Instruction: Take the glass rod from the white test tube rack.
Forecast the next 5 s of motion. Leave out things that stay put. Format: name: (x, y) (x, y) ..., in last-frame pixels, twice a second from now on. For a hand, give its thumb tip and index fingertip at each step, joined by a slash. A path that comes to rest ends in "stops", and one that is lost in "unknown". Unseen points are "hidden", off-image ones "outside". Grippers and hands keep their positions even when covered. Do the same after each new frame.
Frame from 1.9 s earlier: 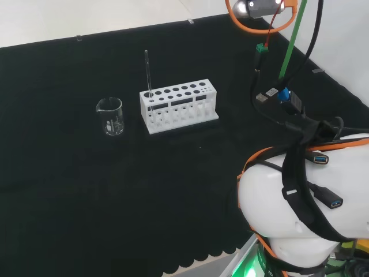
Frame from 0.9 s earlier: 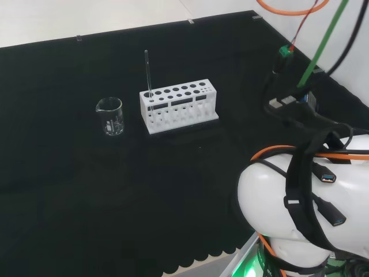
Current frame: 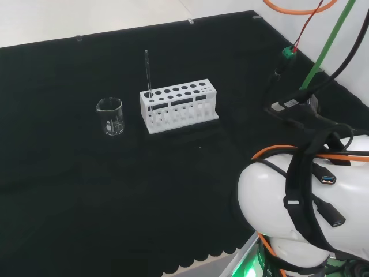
robot hand: outside outside outside outside outside outside outside (140, 13)/(135, 8) (140, 19)/(135, 14) (138, 27)/(133, 22) (136, 33)/(131, 28)

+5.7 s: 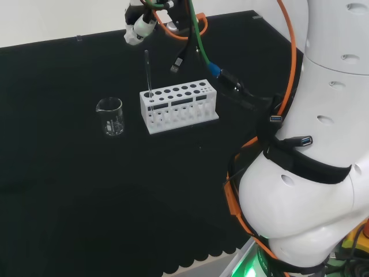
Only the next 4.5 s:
clear glass rod: (150, 88) (150, 88) (150, 88) (150, 88) (150, 88) (150, 88) (150, 88) (149, 86) (148, 76) (148, 60)
robot hand: (132, 42)/(127, 37) (144, 50)/(139, 45) (146, 55)/(142, 51) (147, 60)/(142, 55) (148, 65)/(142, 59) (148, 65)/(142, 60) (147, 64)/(142, 59) (146, 59)/(142, 55) (148, 47)/(143, 43) (150, 32)/(146, 27)

